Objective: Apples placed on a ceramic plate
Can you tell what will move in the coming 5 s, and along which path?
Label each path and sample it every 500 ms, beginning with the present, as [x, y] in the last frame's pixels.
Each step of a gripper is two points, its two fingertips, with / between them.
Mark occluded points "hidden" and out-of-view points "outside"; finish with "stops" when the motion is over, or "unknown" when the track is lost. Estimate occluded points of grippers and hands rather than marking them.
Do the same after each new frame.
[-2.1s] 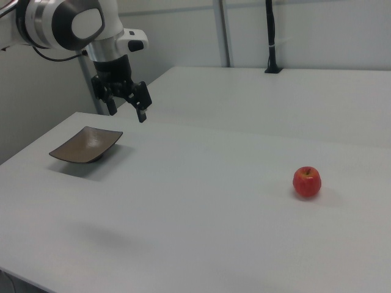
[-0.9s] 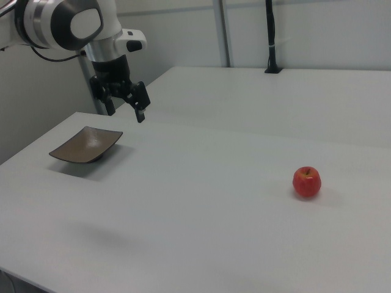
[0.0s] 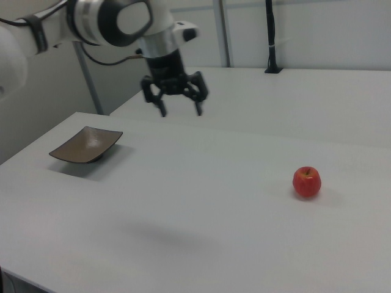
red apple: [307, 182] [307, 182] [307, 182] [307, 182] [306, 182] [306, 182] [304, 172] [302, 161] [285, 148] [226, 129] [170, 112]
gripper: [196, 114]/[164, 116] [269, 126]/[236, 129] [296, 149]/[265, 147] [309, 166]/[280, 163] [316, 173]/[288, 170] [321, 178]/[293, 175] [320, 182]/[293, 180] [319, 180]/[296, 180] [304, 144]/[281, 145] [245, 122]/[222, 122] [183, 113]/[160, 113]

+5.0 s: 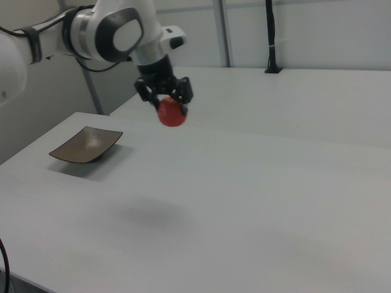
red apple: [172, 112] [138, 115] [103, 118] [89, 124] [88, 132] [87, 141] [87, 144] stops
gripper: [187, 113]/[164, 113] [137, 111]/[117, 110] [106, 115]/[88, 113] [93, 132]/[76, 132] [96, 143]/[80, 145] [96, 143]/[79, 145] [97, 141]/[76, 144] [84, 111]/[63, 114] [80, 98]/[60, 95] [90, 108]/[71, 101] [114, 115]/[90, 109]

